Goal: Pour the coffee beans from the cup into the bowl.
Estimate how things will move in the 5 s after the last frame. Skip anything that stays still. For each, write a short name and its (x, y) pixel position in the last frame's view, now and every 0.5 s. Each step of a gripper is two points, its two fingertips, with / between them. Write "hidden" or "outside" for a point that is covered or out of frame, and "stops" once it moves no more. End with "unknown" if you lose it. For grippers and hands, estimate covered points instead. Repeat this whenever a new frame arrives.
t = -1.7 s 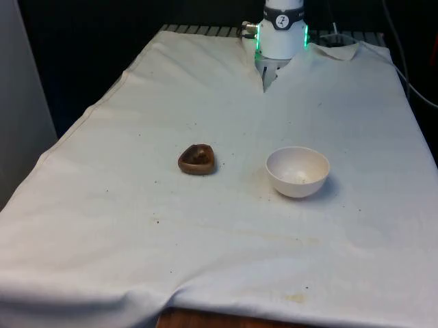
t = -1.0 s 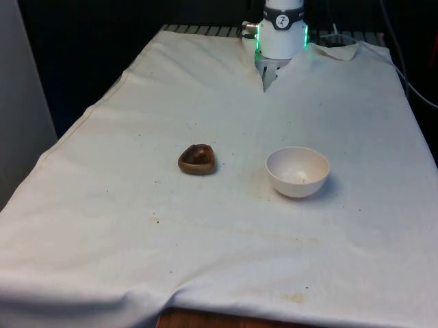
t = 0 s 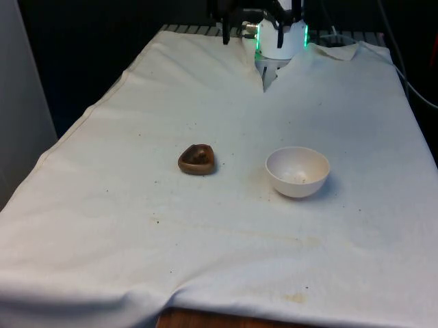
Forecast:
black two-finger gripper: (226, 44)/(279, 47) (216, 55)/(267, 62) (206, 67)/(254, 77) (199, 79)/(244, 91) (191, 90)/(234, 105) (182, 97)/(223, 114) (176, 101)/(215, 118) (172, 102)/(210, 120) (167, 103)/(205, 121) (162, 103)/(200, 120) (157, 102)/(197, 118)

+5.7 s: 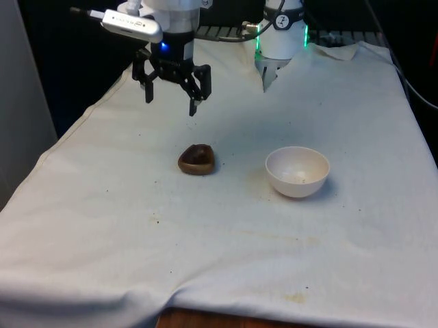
black two-finger gripper: (149, 102)/(192, 115) (150, 104)/(194, 115) (150, 107)/(197, 114) (154, 112)/(202, 114) (157, 119)/(204, 117) (158, 128)/(204, 123) (158, 137)/(203, 131) (162, 139)/(205, 130) (167, 141)/(208, 129) (171, 144)/(210, 129) (175, 148)/(210, 131)

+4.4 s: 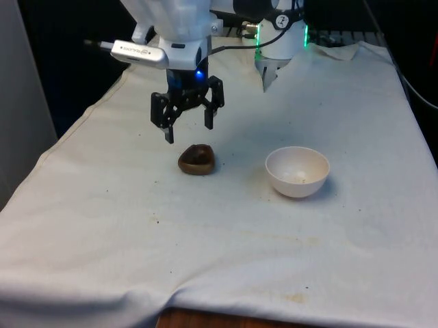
black two-finger gripper: (170, 143)/(209, 128) (174, 147)/(211, 131) (176, 151)/(208, 132) (171, 161)/(201, 140) (173, 167)/(199, 144) (175, 173)/(198, 147) (177, 178)/(197, 150) (180, 182)/(198, 153) (183, 186)/(198, 155) (188, 183)/(195, 168) (189, 179)/(194, 168)

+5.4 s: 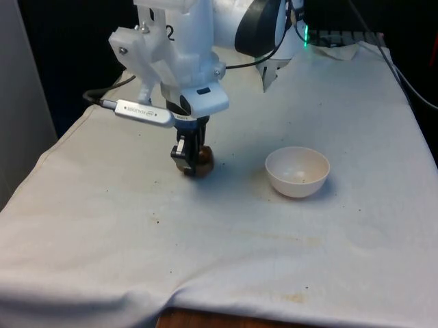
brown wooden cup: (196, 162) (199, 152) (201, 142) (204, 132) (207, 124) (209, 116) (213, 112) (216, 108) (220, 110) (224, 113) (225, 116)
coffee beans: (198, 161) (200, 151) (202, 141) (204, 131) (207, 122) (209, 115) hidden hidden hidden hidden hidden
black two-finger gripper: (190, 176)/(195, 165) (190, 166)/(196, 156) (190, 156)/(197, 147) (190, 146)/(197, 138) (190, 136)/(198, 128) (190, 127)/(199, 120) (191, 123)/(201, 116) (192, 118)/(203, 111) (195, 119)/(206, 113) (198, 121)/(209, 114) (198, 123)/(209, 117)

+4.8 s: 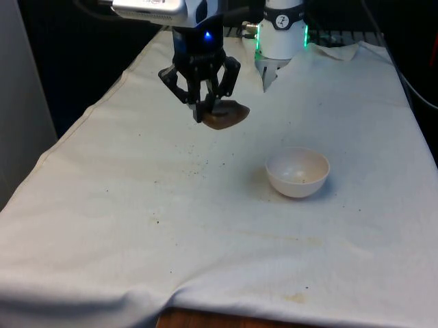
brown wooden cup: (224, 115) (225, 117) (230, 119) (236, 121) (240, 126) (245, 130) (249, 127) (252, 126) (255, 126) (260, 127) (266, 128)
black two-finger gripper: (198, 122)/(209, 116) (197, 123)/(209, 117) (201, 124)/(213, 119) (208, 126)/(220, 121) (212, 130)/(225, 125) (218, 132)/(231, 128) (223, 127)/(236, 123) (226, 124)/(238, 121) (230, 122)/(242, 119) (236, 120)/(249, 118) (243, 118)/(255, 118)

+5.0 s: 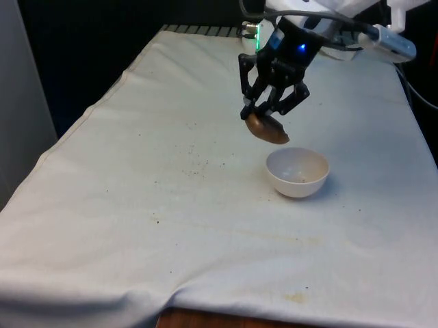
brown wooden cup: (266, 128) (272, 123) (276, 120) (282, 114) (288, 109) (294, 104) (297, 99) (292, 99) (287, 98) (289, 90) (290, 83)
black two-finger gripper: (243, 118)/(255, 118) (249, 111)/(261, 113) (255, 105)/(267, 107) (263, 97)/(274, 101) (270, 90)/(280, 94) (278, 82)/(287, 87) (281, 76)/(290, 82) (278, 75)/(287, 81) (276, 72)/(285, 80) (280, 63)/(288, 72) (284, 55)/(292, 65)

